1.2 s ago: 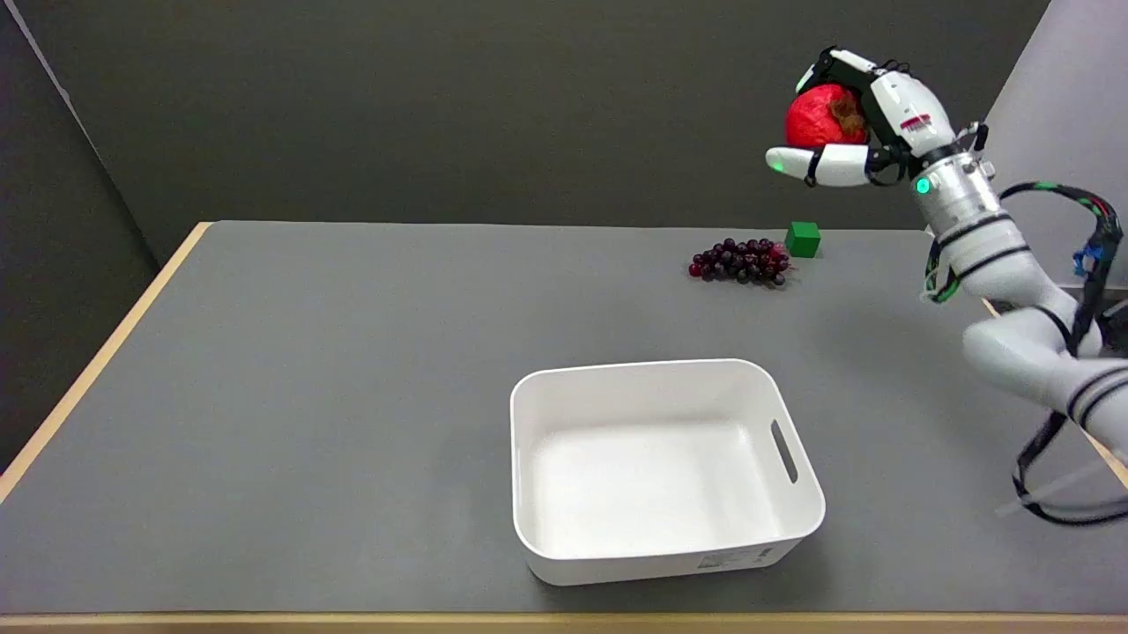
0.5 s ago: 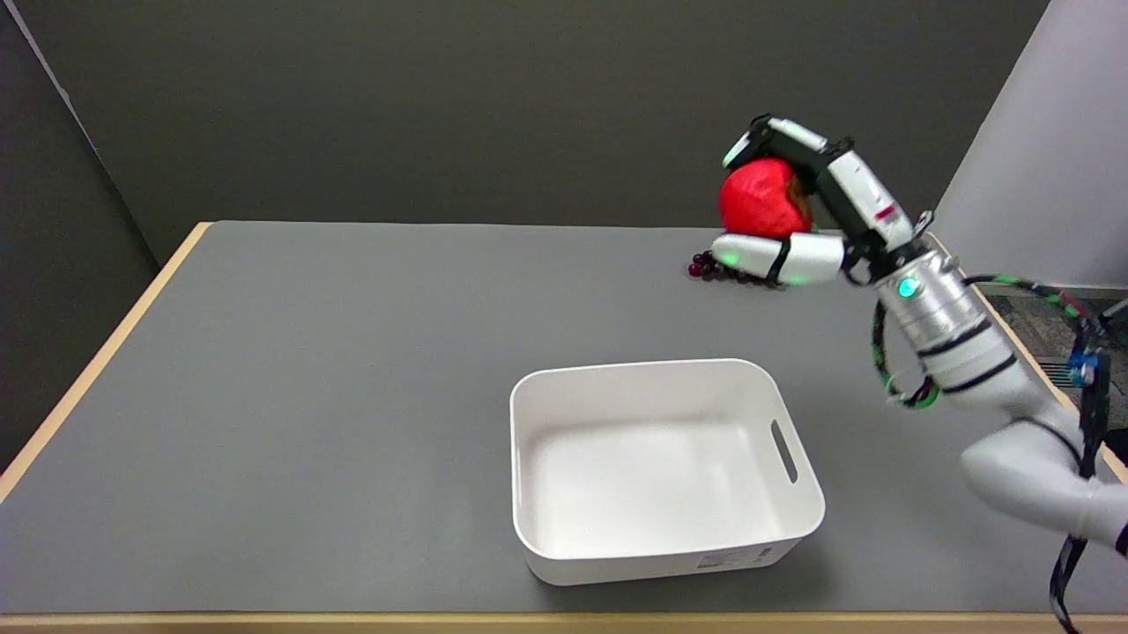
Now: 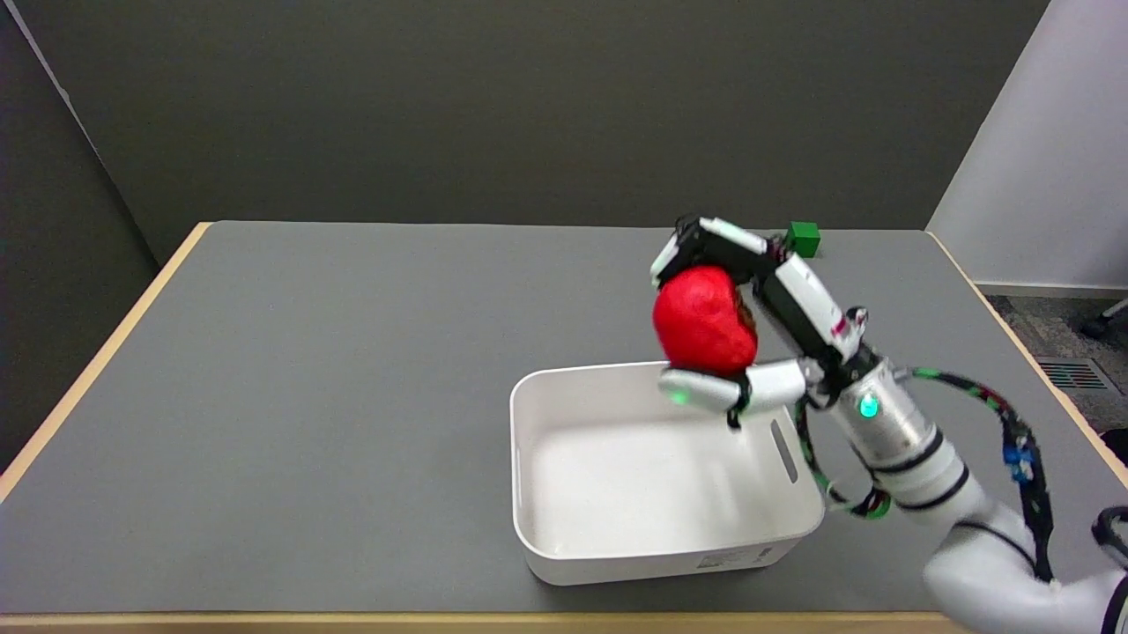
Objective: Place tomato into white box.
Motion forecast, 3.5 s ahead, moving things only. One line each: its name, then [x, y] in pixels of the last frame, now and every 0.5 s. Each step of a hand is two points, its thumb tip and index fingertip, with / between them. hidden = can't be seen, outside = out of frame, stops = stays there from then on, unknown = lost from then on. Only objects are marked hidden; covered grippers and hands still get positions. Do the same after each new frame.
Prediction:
red tomato: [705, 322] [708, 377] [712, 363] [718, 339] [740, 334] [722, 437] [726, 482] [733, 498]
robot hand: [661, 382]/[654, 276] [664, 448]/[651, 328] [668, 427]/[658, 314] [671, 392]/[668, 288] [710, 365]/[695, 248] [784, 356]/[742, 216] [830, 331]/[780, 184] [855, 310]/[804, 162]

